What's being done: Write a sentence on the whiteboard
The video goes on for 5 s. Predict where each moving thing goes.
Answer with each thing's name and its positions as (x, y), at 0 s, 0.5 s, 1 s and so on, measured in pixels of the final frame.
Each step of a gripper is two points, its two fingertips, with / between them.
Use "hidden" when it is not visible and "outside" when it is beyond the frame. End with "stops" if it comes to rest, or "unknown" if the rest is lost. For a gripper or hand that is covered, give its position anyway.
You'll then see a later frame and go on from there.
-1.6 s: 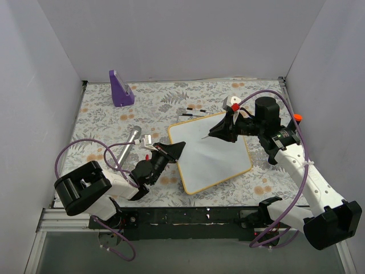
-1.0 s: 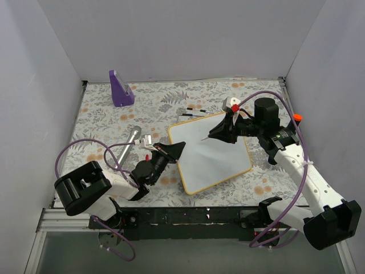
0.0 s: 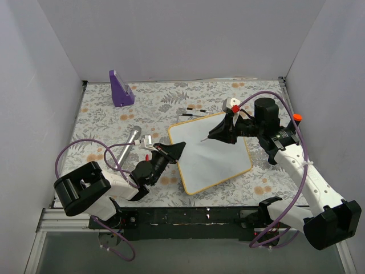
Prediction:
white marker with red tip: (214, 135) (210, 137) (207, 137) (207, 137) (206, 134) (205, 135) (203, 136) (202, 130) (199, 127) stops
robot's right gripper: (208, 135)/(208, 133) (206, 138)/(206, 136) (201, 138)/(201, 136) (201, 138)/(201, 136) (200, 135)/(201, 133) (200, 135)/(200, 133) (197, 137)/(197, 135) (196, 130)/(197, 128) (194, 128)/(195, 127) stops

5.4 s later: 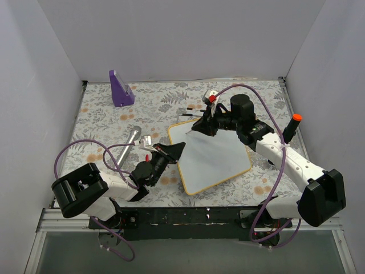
white marker with red tip: (197, 127) (198, 130) (199, 134) (198, 132) (197, 129) (197, 128) (199, 131) (201, 135) (201, 135) (201, 134) (202, 128)
robot's right gripper: (192, 127)/(192, 126) (192, 131)/(193, 129) (194, 137)/(195, 136) (193, 132)/(194, 131) (191, 128)/(192, 127) (192, 128)/(193, 126) (195, 134)/(195, 132) (195, 135)/(196, 133) (196, 136)/(196, 135) (196, 136)/(197, 135) (196, 129)/(197, 128)

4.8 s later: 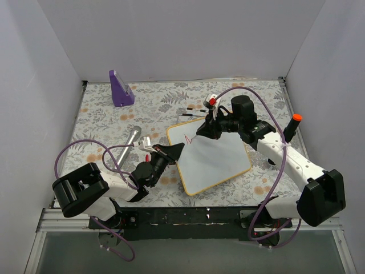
white marker with red tip: (201, 131) (204, 123) (207, 130) (207, 135) (206, 133) (205, 132) stops
robot's right gripper: (196, 132)/(197, 130) (199, 123)/(200, 122) (202, 133)/(202, 131) (202, 134)/(203, 133) (201, 131)/(202, 130) stops

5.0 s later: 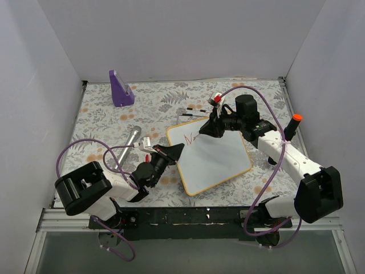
white marker with red tip: (204, 130) (203, 132) (205, 134) (207, 132) (210, 131) (211, 129) (209, 128) (208, 129) (210, 133) (210, 133) (211, 128)
robot's right gripper: (199, 130)/(199, 129) (198, 132)/(198, 130) (199, 136)/(200, 134) (204, 131)/(205, 130) (206, 129)/(207, 127) (206, 129)/(207, 128) (204, 128)/(205, 127) (204, 129)/(204, 127) (205, 134)/(205, 132) (205, 134)/(206, 133) (206, 128)/(207, 127)

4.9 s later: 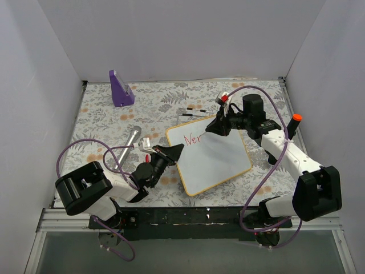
white marker with red tip: (210, 128) (212, 131) (213, 132) (216, 126) (220, 123) (225, 124) (226, 124) (226, 123) (225, 122) (224, 123) (222, 125)
robot's right gripper: (206, 128)/(207, 127) (207, 129)/(208, 128) (208, 133)/(209, 132) (211, 125)/(211, 124) (214, 122)/(215, 120) (221, 124)/(221, 123) (222, 124)/(222, 123) (219, 121)/(220, 120) (218, 120)/(219, 120) (219, 121)/(220, 120) (217, 125)/(218, 124)

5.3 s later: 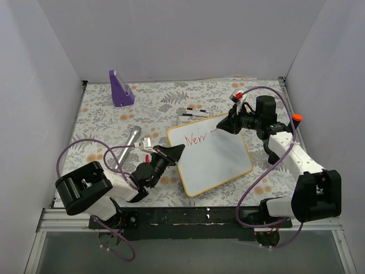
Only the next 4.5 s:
white marker with red tip: (222, 126) (223, 125) (223, 125) (224, 127) (226, 133) (223, 135) (228, 129) (234, 123) (233, 124) (230, 125)
robot's right gripper: (217, 125)/(218, 124) (219, 124)/(220, 123) (218, 124)/(219, 123) (219, 126)/(220, 125) (220, 134)/(221, 133) (218, 137)/(219, 136) (224, 127)/(224, 125) (229, 123)/(230, 121) (229, 123)/(230, 122) (225, 125)/(226, 124)

